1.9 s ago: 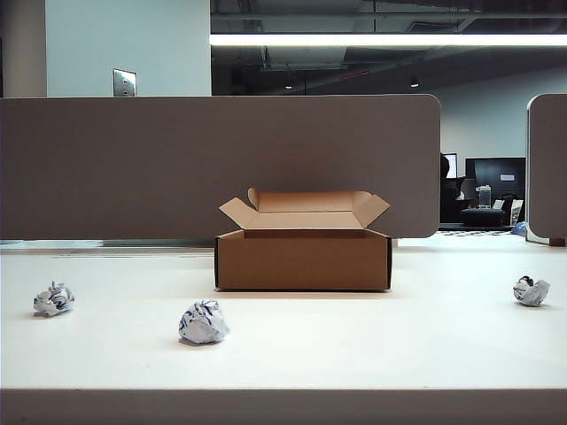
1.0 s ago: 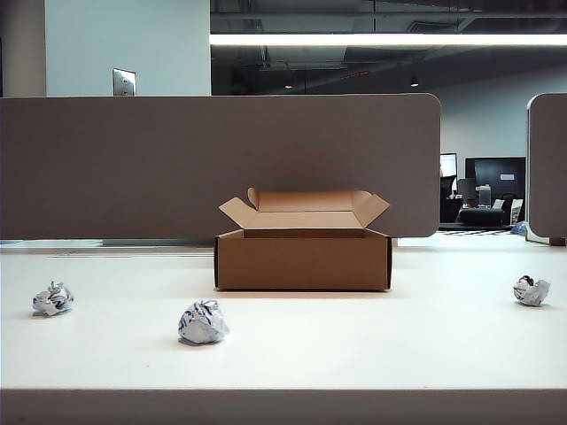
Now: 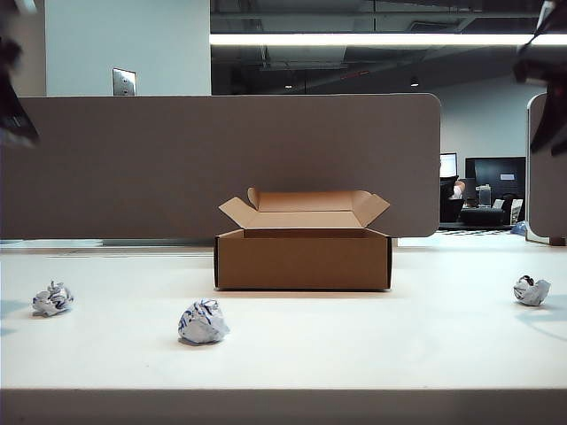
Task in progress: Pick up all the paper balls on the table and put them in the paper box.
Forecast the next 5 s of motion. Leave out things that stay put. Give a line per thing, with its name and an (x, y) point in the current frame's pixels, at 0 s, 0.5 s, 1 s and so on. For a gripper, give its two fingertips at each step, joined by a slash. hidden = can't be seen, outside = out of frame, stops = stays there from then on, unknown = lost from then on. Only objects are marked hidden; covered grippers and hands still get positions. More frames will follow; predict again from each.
small crumpled paper ball: (53, 299) (52, 300) (49, 300) (48, 300) (48, 300) (49, 300) (50, 300) (50, 300) (91, 271) (175, 212) (253, 192)
small crumpled paper ball: (532, 291) (532, 291) (532, 291) (532, 291) (532, 291) (536, 291) (539, 291) (538, 291) (501, 262) (427, 201) (359, 158)
robot's left gripper: (13, 136)/(29, 136) (39, 253)/(75, 254) (36, 285)/(69, 294) (46, 307)/(79, 314) (43, 309)/(77, 315) (42, 308)/(76, 314) (43, 312)/(69, 316) (46, 312)/(66, 315) (60, 281)/(79, 282) (160, 162)/(177, 157) (243, 158)/(270, 149)
robot's right gripper: (534, 149)/(552, 150) (502, 193)/outside (486, 262)/(557, 262) (489, 261)/(554, 262) (499, 297)/(562, 299) (507, 296)/(547, 297) (523, 302)/(542, 303) (523, 302)/(542, 303) (523, 294)/(535, 294) (432, 178)/(441, 180) (348, 161)/(356, 164)

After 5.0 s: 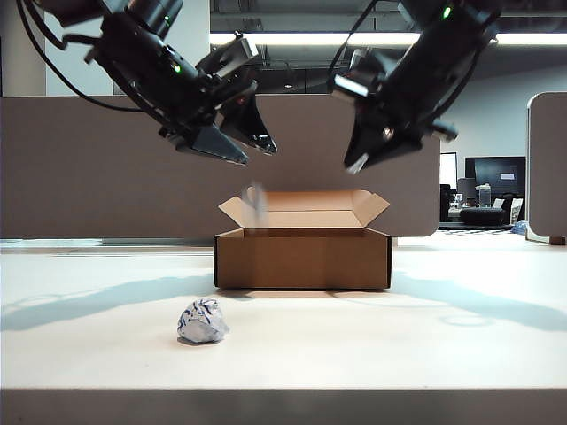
blue-marked crumpled paper ball: (204, 322) (204, 322) (204, 322) (204, 322) (204, 322) (204, 322) (204, 322) (206, 318) (216, 299) (264, 187) hidden
robot's left gripper: (243, 159)/(272, 150) (242, 163)/(273, 151) (208, 94)/(235, 69) (177, 237)/(204, 239) (184, 254)/(234, 263) (182, 309)/(238, 322) (177, 312)/(235, 318) (180, 332)/(238, 336) (194, 334)/(222, 336) (259, 201)/(283, 199) (255, 158)/(282, 152)
robot's right gripper: (347, 164)/(355, 167) (328, 168)/(353, 176) (447, 101)/(473, 99) (514, 111)/(543, 110) (516, 124)/(545, 123) (516, 124)/(545, 123) (515, 124)/(545, 123) (515, 124)/(544, 123) (515, 124)/(544, 123) (515, 124)/(544, 123) (484, 123)/(512, 124)

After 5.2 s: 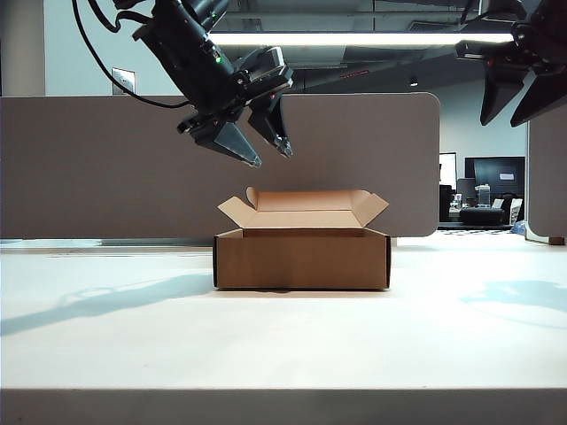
robot's left gripper: (258, 163)/(289, 153) (245, 79)/(254, 75) outside outside outside outside outside outside outside outside outside
robot's right gripper: (484, 123)/(512, 124) (499, 87)/(504, 87) outside outside outside outside outside outside outside outside outside

